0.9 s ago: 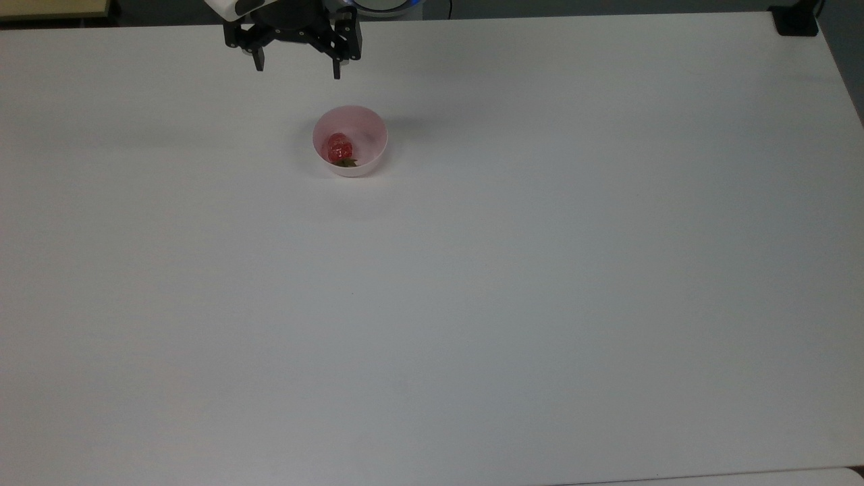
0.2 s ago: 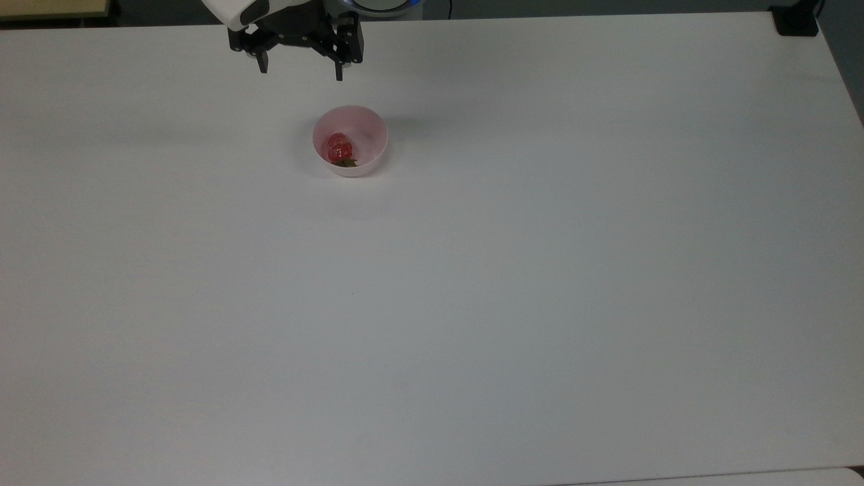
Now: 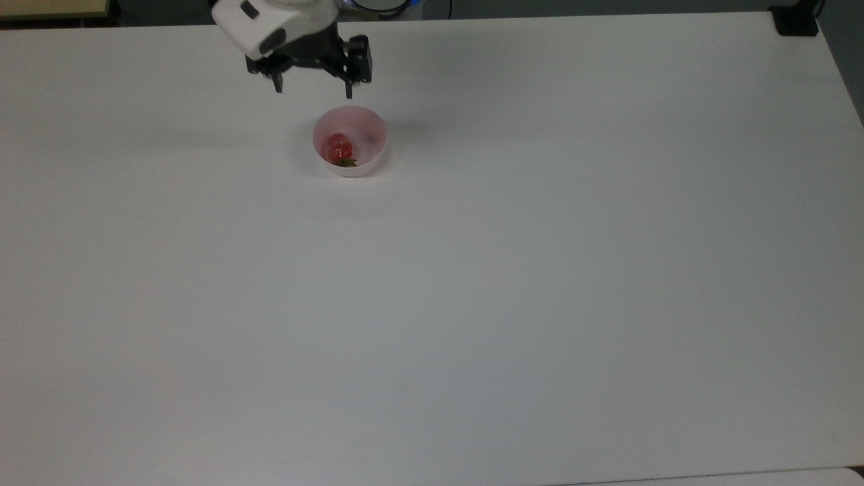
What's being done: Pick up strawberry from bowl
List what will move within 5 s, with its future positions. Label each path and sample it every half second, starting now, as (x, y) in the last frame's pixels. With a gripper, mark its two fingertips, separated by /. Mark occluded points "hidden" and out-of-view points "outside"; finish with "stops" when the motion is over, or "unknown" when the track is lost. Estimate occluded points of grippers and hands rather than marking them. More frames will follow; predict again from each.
red strawberry: (340, 150) (340, 150) (348, 151) (348, 149) (348, 149) (348, 149) (348, 149) (355, 146) (339, 127) (251, 140) (202, 202)
gripper: (283, 88)/(347, 92) (315, 133)/(360, 137) (332, 152)/(374, 154) (328, 150)/(372, 152) (321, 130)/(366, 131) (340, 143)/(379, 136) (340, 151)/(372, 142) (344, 150)/(366, 143) (341, 123)/(365, 117) (222, 138)/(250, 138) (189, 201)/(214, 203)

